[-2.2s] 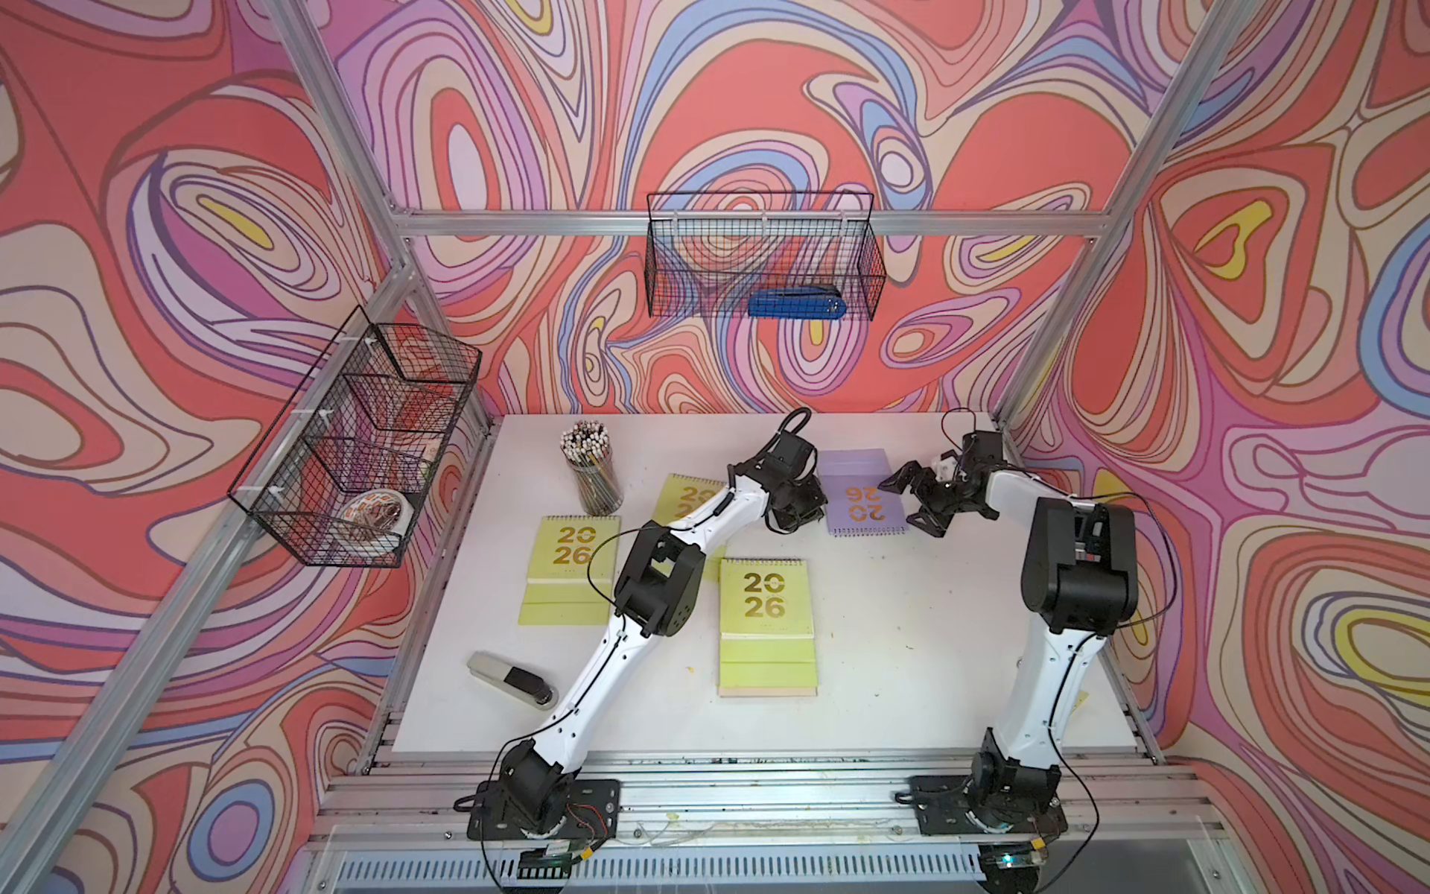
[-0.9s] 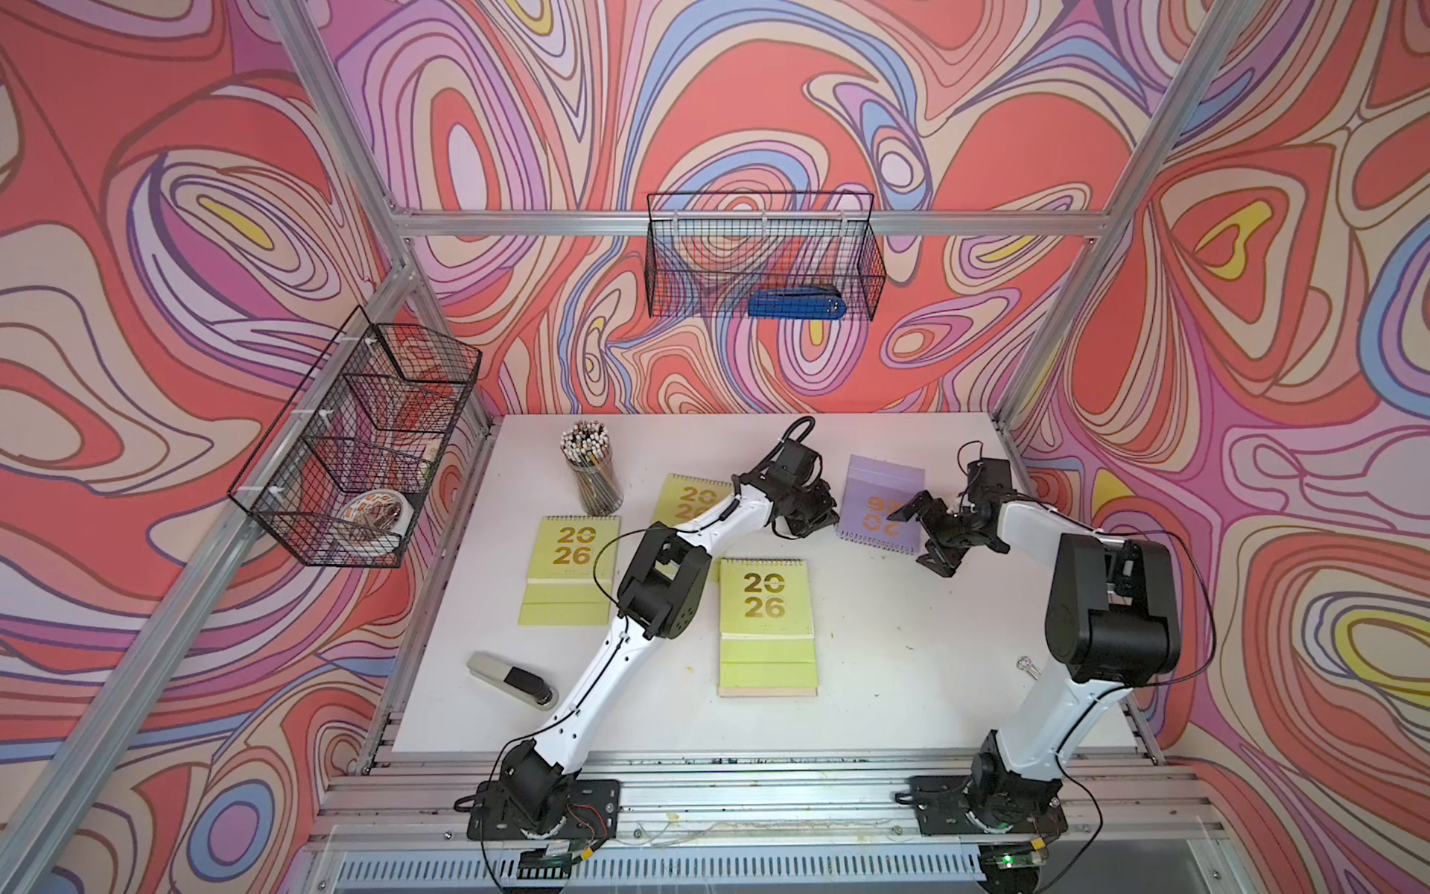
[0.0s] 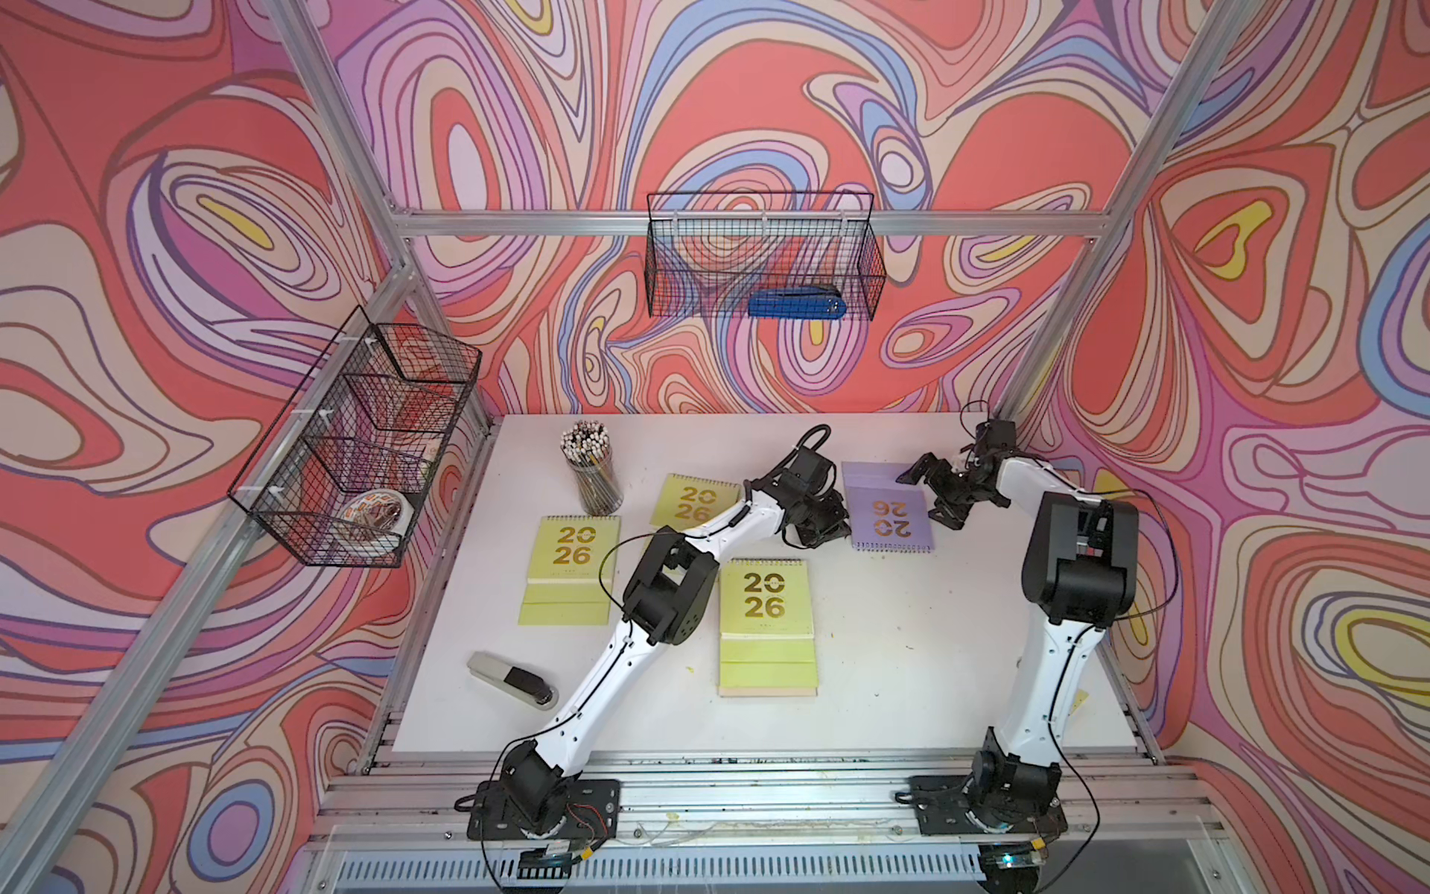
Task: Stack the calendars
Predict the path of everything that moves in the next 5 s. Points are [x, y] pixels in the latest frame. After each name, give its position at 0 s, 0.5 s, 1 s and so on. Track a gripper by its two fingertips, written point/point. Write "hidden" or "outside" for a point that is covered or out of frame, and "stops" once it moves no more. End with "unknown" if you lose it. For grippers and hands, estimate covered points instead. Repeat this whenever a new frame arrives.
purple 2026 calendar: [887, 507] [894, 536] [894, 536] [894, 536] [893, 536] [889, 536] [887, 530] [885, 521] [867, 495] [848, 467] [820, 468]
robot's left gripper: [852, 533]/[852, 532] [861, 572]/[862, 571] [860, 532]/[861, 532] [862, 520]/[863, 520] [857, 520]/[857, 519] [849, 518]/[850, 517] [848, 518]/[849, 518] [850, 515]/[851, 515] [851, 507]/[852, 507] [833, 474]/[848, 472] [780, 484]/[795, 511]
robot's right gripper: [898, 481]/[926, 515] [898, 503]/[929, 538] [926, 506]/[957, 548] [915, 542]/[935, 591] [906, 545]/[921, 595] [896, 550]/[911, 599] [892, 532]/[900, 576] [893, 515]/[893, 541] [897, 518]/[899, 523] [888, 476]/[893, 479] [825, 491]/[831, 489]

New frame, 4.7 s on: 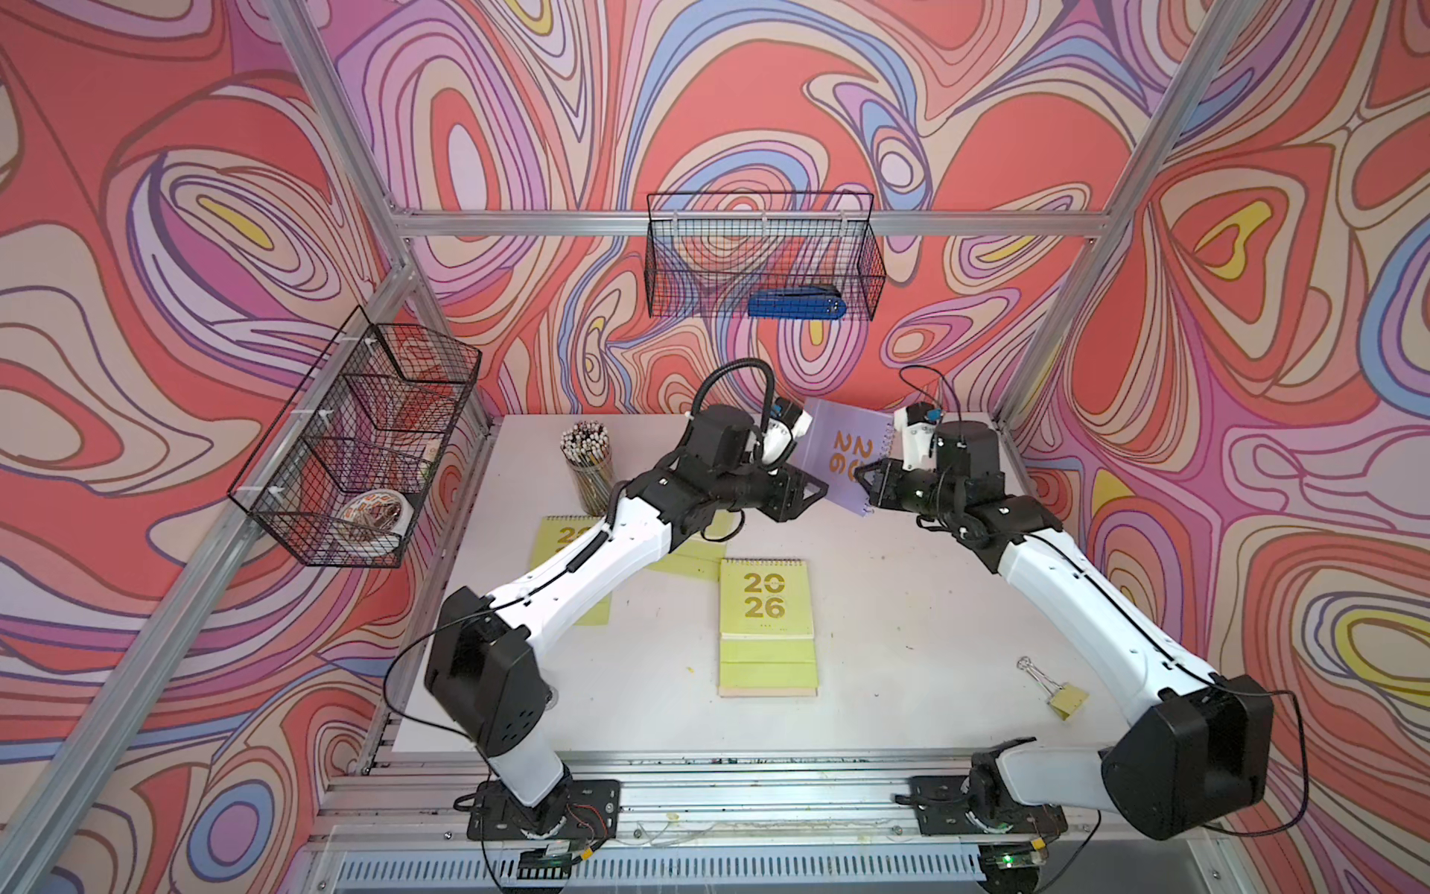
purple 2026 calendar: [840, 456] [807, 476] [778, 493] [771, 503] [766, 515] [766, 508] [776, 498] [786, 509] [792, 533] [790, 580] [779, 614]
robot's left gripper: [810, 481]/[828, 491] [767, 477]/[778, 510] [770, 459]/[778, 500] [780, 467]/[784, 504] [782, 488]/[783, 492] [762, 464]/[764, 466] [732, 447]/[735, 445] [739, 449]/[741, 448] [737, 462]/[747, 451] [698, 534]/[720, 519] [689, 605]/[708, 594]
robot's right gripper: [857, 472]/[862, 472] [816, 505]/[821, 501] [810, 513]/[815, 506] [809, 516]/[813, 509] [801, 528]/[832, 483] [863, 469]/[918, 453] [836, 456]/[857, 465] [818, 449]/[820, 462] [819, 457]/[818, 459] [817, 533]/[819, 536] [802, 564]/[803, 567]

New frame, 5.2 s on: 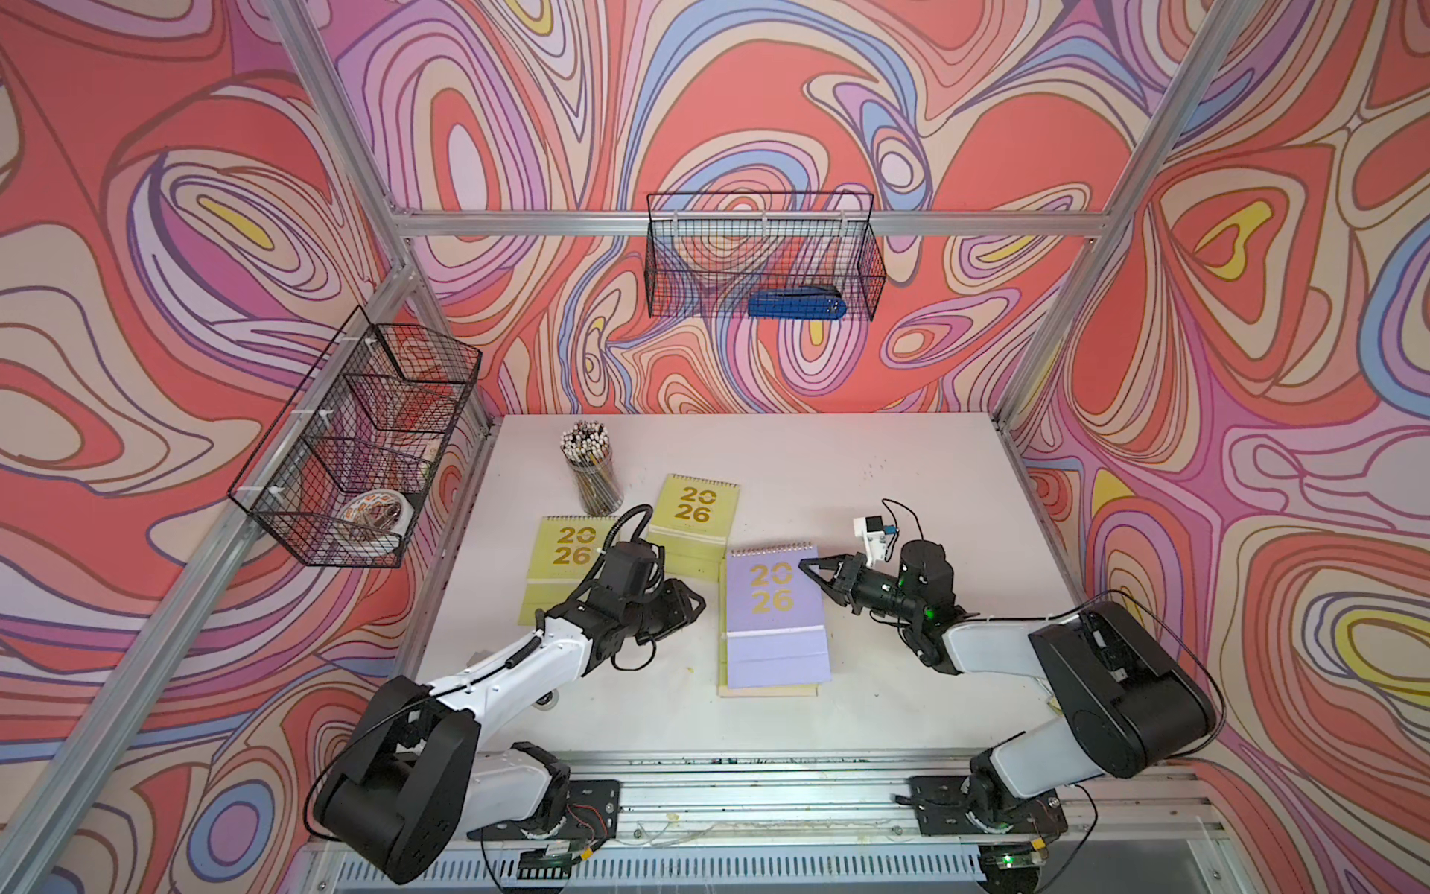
robot's left gripper: [688, 612]/[704, 603] [693, 624]/[708, 615] [698, 629]/[713, 621] [699, 631]/[714, 623] [699, 631]/[714, 623] [696, 629]/[713, 621] [682, 613]/[703, 606] [661, 560]/[674, 561] [645, 535]/[646, 535] [645, 511]/[646, 511] [650, 519]/[651, 519]
robot's right gripper: [800, 564]/[802, 567] [798, 565]/[799, 568] [793, 563]/[794, 566] [792, 565]/[794, 568] [791, 563]/[796, 572] [789, 558]/[804, 575] [793, 547]/[821, 570] [790, 507]/[824, 532] [751, 488]/[783, 515] [727, 487]/[755, 516] [712, 483]/[738, 514]

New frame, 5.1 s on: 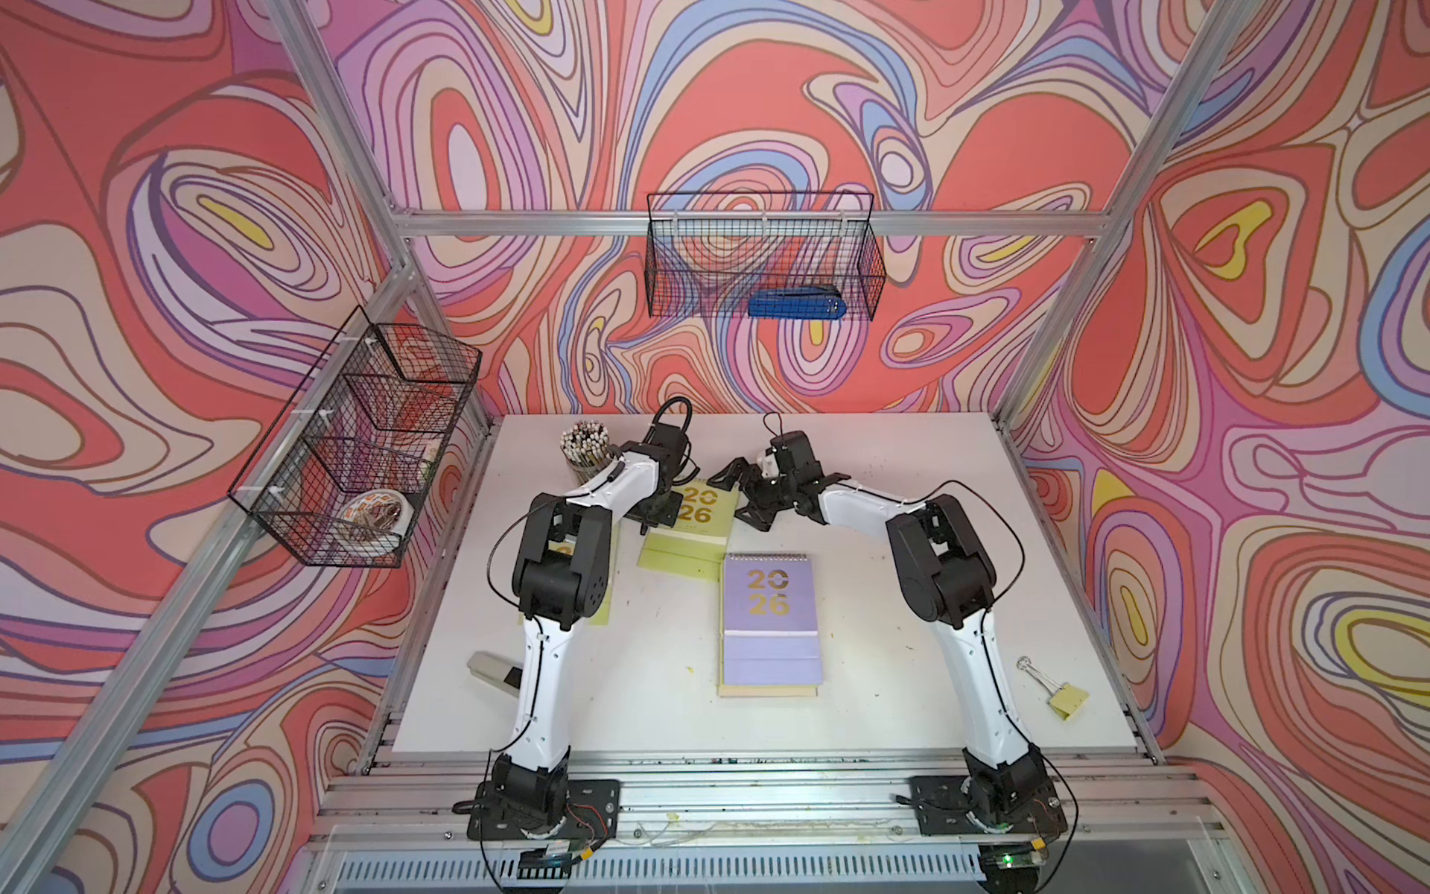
yellow-green 2026 calendar: [688, 527] [686, 524] [685, 518] [682, 505] [714, 499] [750, 562] [770, 614] stops
robot's left gripper: [651, 520]/[652, 520] [650, 521]/[650, 521] [650, 520]/[650, 520] [643, 502]/[644, 502] [645, 484]/[646, 484] [672, 540]/[673, 540] [692, 585]/[693, 585] [705, 604]/[706, 604] [711, 617]/[711, 616] stops
robot's right gripper: [708, 482]/[733, 513] [700, 483]/[715, 511] [704, 493]/[712, 507] [703, 484]/[705, 487] [738, 475]/[740, 478] [774, 537]/[776, 540] [794, 595]/[796, 598] [792, 591]/[794, 594] [792, 581]/[794, 584] [791, 585]/[794, 587] [796, 589]/[804, 596]

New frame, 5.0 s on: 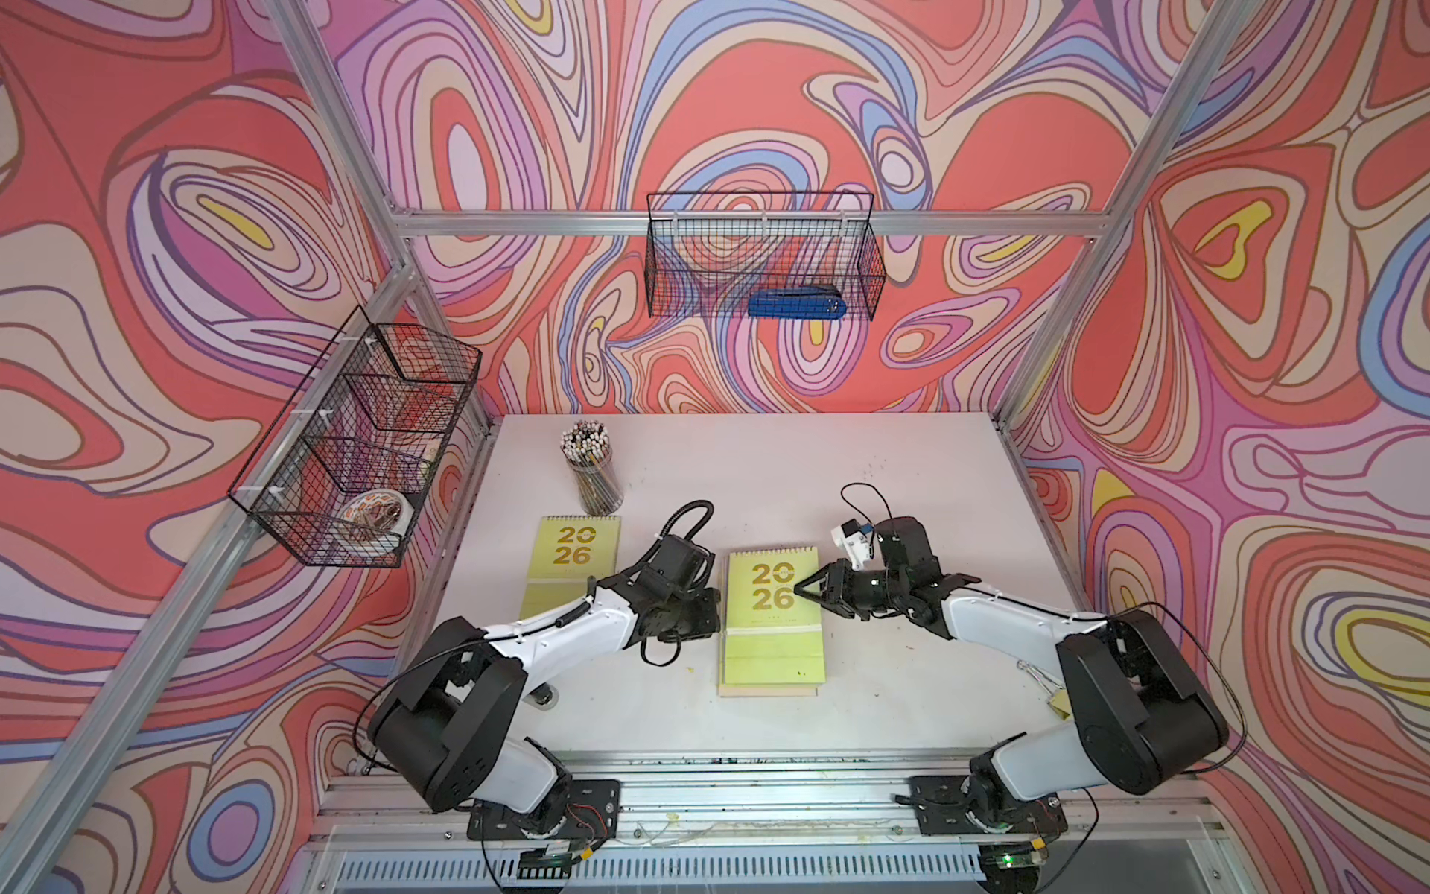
robot's left gripper: [717, 623]/[718, 622] [717, 623]/[718, 622] [716, 622]/[717, 622] [707, 626]/[708, 626] [710, 621]/[711, 621] [714, 627]/[715, 627] [713, 634]/[714, 634] [626, 591]/[627, 590] [547, 571]/[548, 571] [537, 551]/[538, 551] [521, 549]/[522, 549]
robot's right gripper: [795, 589]/[803, 595] [793, 582]/[807, 592] [789, 574]/[817, 591] [818, 568]/[858, 586] [824, 608]/[871, 620] [817, 610]/[865, 620] [818, 607]/[866, 617] [764, 545]/[811, 556] [664, 524]/[706, 537] [634, 538]/[669, 557] [615, 530]/[647, 551]

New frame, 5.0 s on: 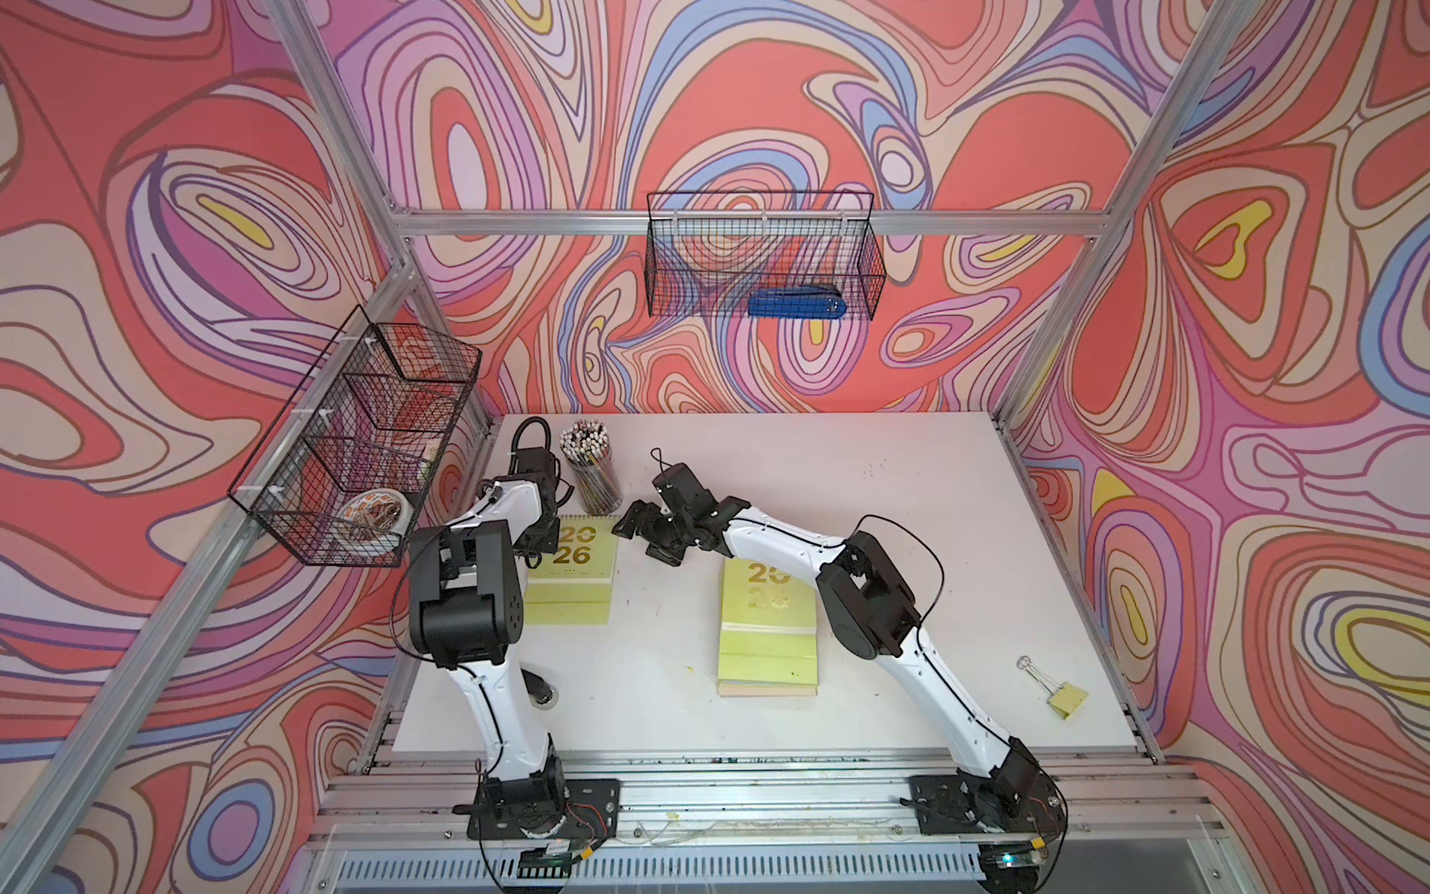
yellow-green 2026 calendar: [570, 570] [570, 570] [563, 570] [564, 569] [568, 565] [592, 577] [619, 563] [655, 551] [712, 560] [762, 597] [767, 602]
robot's left gripper: [520, 551]/[521, 551] [522, 558]/[522, 558] [526, 558]/[526, 558] [528, 558]/[529, 558] [531, 561]/[532, 561] [538, 543]/[538, 543] [560, 546]/[561, 546] [584, 541]/[585, 541] [637, 572]/[638, 572] [680, 593]/[681, 592] [699, 604]/[699, 604]
robot's right gripper: [614, 531]/[645, 551] [586, 543]/[617, 565] [576, 544]/[604, 567] [582, 555]/[597, 569] [591, 555]/[595, 558] [614, 566]/[618, 570] [640, 553]/[643, 556] [676, 535]/[680, 537] [747, 547]/[750, 550] [787, 584]/[789, 586] [800, 595]/[802, 598]

